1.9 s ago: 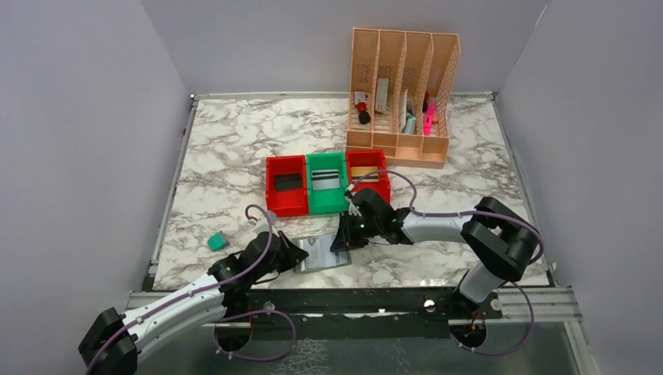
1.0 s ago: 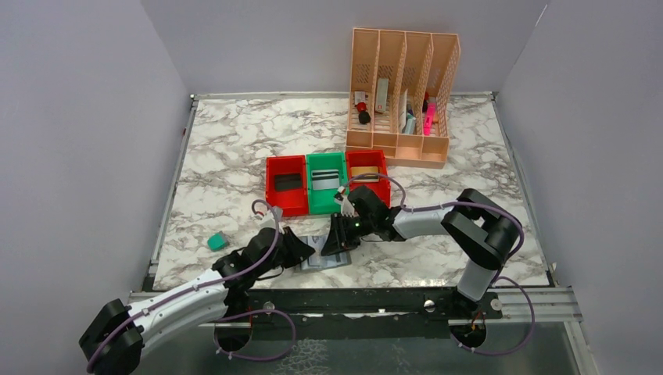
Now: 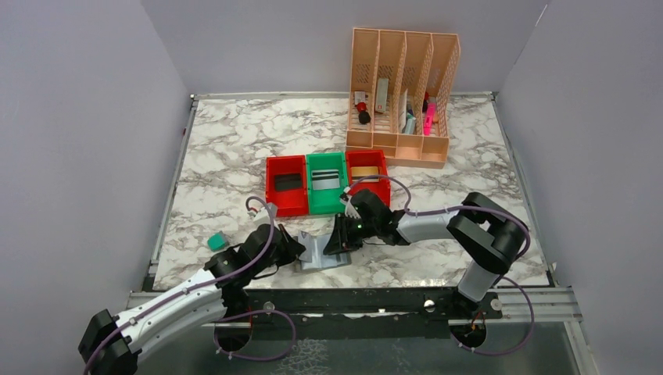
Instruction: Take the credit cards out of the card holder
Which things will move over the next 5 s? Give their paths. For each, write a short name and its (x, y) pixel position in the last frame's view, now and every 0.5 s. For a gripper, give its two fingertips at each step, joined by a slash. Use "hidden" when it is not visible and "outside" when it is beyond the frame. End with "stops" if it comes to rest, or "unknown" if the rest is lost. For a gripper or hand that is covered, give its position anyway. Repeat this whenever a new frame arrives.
light grey credit card: (306, 247) (303, 245) (301, 246) (301, 246) (301, 246) (301, 246) (301, 246) (305, 238) (312, 229) (322, 225) (329, 225)
robot's left gripper: (304, 247)/(304, 247) (303, 246)/(303, 246) (303, 246)/(303, 246) (303, 246)/(303, 246) (303, 246)/(303, 246) (303, 246)/(303, 246) (303, 247)/(303, 247) (306, 240)/(306, 240) (310, 230)/(310, 230) (322, 227)/(322, 227) (328, 227)/(328, 227)
robot's right gripper: (325, 251)/(329, 251) (324, 209)/(328, 209) (327, 199)/(331, 198) (323, 197)/(327, 195) (323, 189)/(327, 188) (322, 182)/(327, 181) (322, 180)/(327, 179) (320, 178)/(329, 176) (339, 219)/(354, 217) (341, 221)/(346, 222) (339, 225)/(339, 225)

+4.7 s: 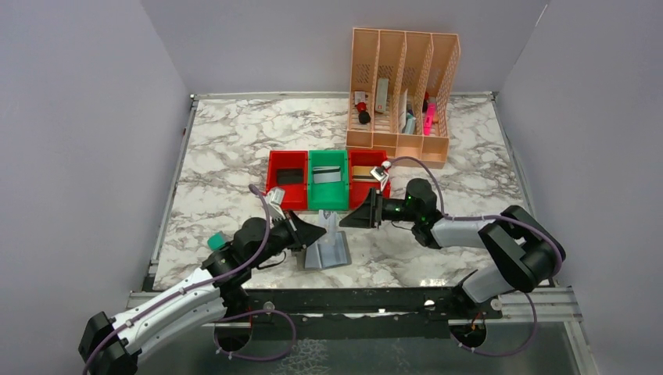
light grey credit card: (327, 226) (330, 224) (333, 222) (338, 209) (336, 185) (326, 172) hidden hidden hidden (326, 176) (326, 176)
robot's left gripper: (325, 229)/(325, 229) (330, 227)/(330, 227) (330, 226)/(331, 226) (310, 226)/(326, 224) (298, 235)/(319, 231) (282, 240)/(306, 235) stops
robot's right gripper: (341, 224)/(342, 223) (338, 228)/(338, 227) (337, 225)/(337, 225) (339, 218)/(339, 218) (348, 184)/(348, 184) (330, 174)/(330, 174) (333, 170)/(333, 170) (329, 167)/(330, 165) (322, 173)/(325, 169) (326, 178)/(326, 178) (320, 184)/(320, 184)

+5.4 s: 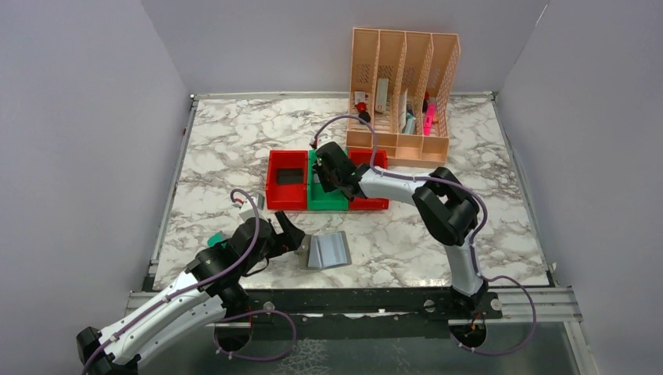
robot's left gripper: (280, 240)/(303, 233) (280, 239)/(303, 233) (280, 239)/(303, 233) (280, 239)/(303, 233) (280, 237)/(303, 231) (284, 241)/(307, 235) (292, 245)/(306, 243) (295, 253)/(300, 252) stops
robot's right gripper: (321, 182)/(321, 182) (321, 183)/(321, 183) (321, 180)/(321, 180) (322, 177)/(324, 177) (321, 181)/(333, 177) (339, 249)/(349, 247) (335, 252)/(342, 251) (334, 251)/(338, 250) stops

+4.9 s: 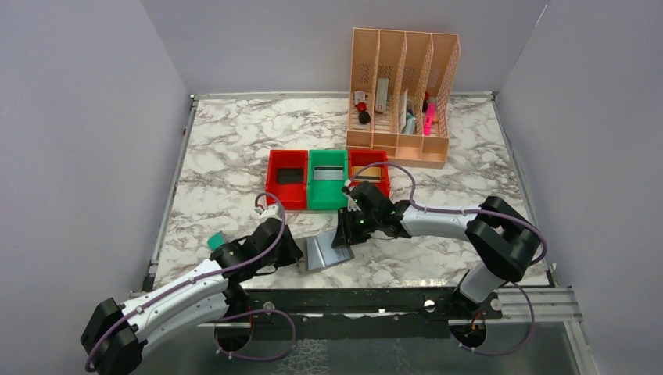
robot's right gripper: (333, 246)/(338, 245) (326, 246)/(331, 245) (313, 250)/(317, 249) (308, 251)/(313, 249) (328, 236)/(338, 234) (333, 247)/(342, 245) (331, 249)/(338, 247) (327, 250)/(334, 249) (320, 249)/(326, 248) (311, 258)/(317, 257) (317, 250)/(324, 249)

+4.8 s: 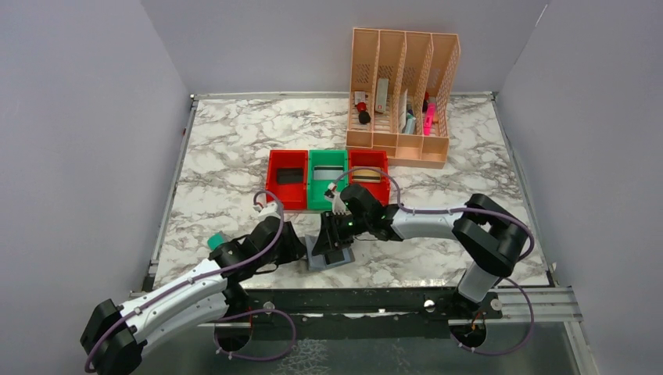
robot's left gripper: (296, 251)/(306, 249) (289, 244)/(300, 241) (311, 242)/(316, 241) (308, 256)/(310, 256) stops

